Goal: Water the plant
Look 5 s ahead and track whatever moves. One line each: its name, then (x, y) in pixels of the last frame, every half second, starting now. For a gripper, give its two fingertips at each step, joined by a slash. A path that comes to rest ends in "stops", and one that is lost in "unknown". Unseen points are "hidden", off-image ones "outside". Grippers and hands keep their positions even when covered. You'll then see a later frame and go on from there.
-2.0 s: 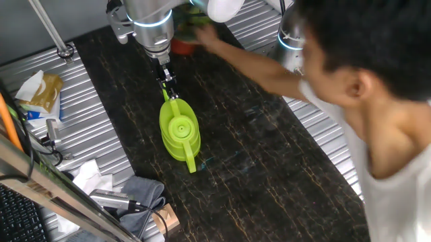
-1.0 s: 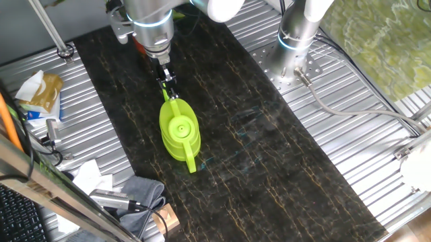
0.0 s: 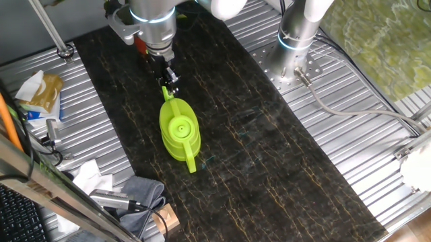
gripper: (172, 95)/(161, 83) (168, 91)/(166, 89) stops

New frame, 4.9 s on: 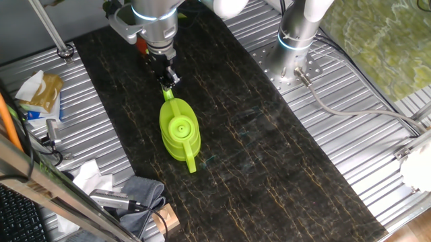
gripper: (166, 90)/(166, 90) (167, 87)/(167, 87) (166, 87)/(166, 87) (163, 87)/(163, 87) (159, 91)/(159, 91) (157, 95)/(156, 94) (160, 96)/(152, 92) (164, 100)/(143, 94) (166, 101)/(139, 99) (165, 105)/(138, 106) (167, 105)/(135, 106)

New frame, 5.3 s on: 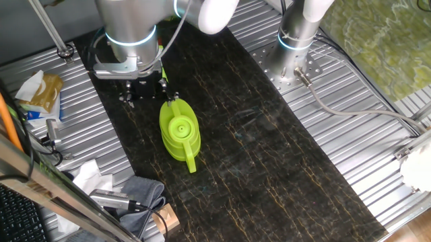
gripper: (168, 105)/(135, 106) (168, 105)/(135, 106) (168, 104)/(135, 106) (166, 104)/(139, 107) (169, 105)/(136, 108) (178, 110)/(146, 112) (183, 112)/(151, 114) stops

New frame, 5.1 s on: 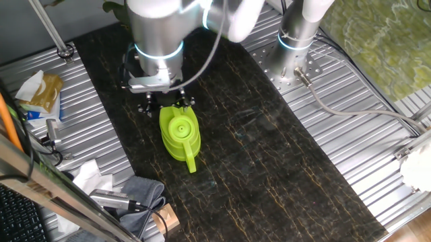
gripper: (184, 110)/(152, 115) (184, 111)/(152, 116) (188, 116)/(157, 121) (191, 114)/(159, 117) (191, 114)/(159, 118) (191, 115)/(160, 119) (192, 114)/(162, 118) (190, 117)/(165, 120) stops

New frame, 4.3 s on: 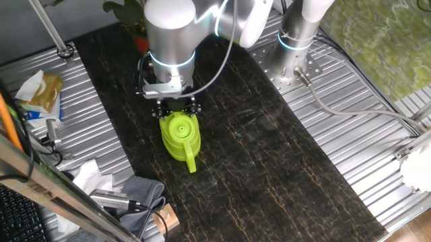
gripper: (189, 117)/(165, 120) (189, 117)/(166, 120) (186, 117)/(169, 119) (180, 118)/(174, 119) (180, 119)/(174, 119) (177, 121)/(171, 121) (175, 120)/(169, 120) stops

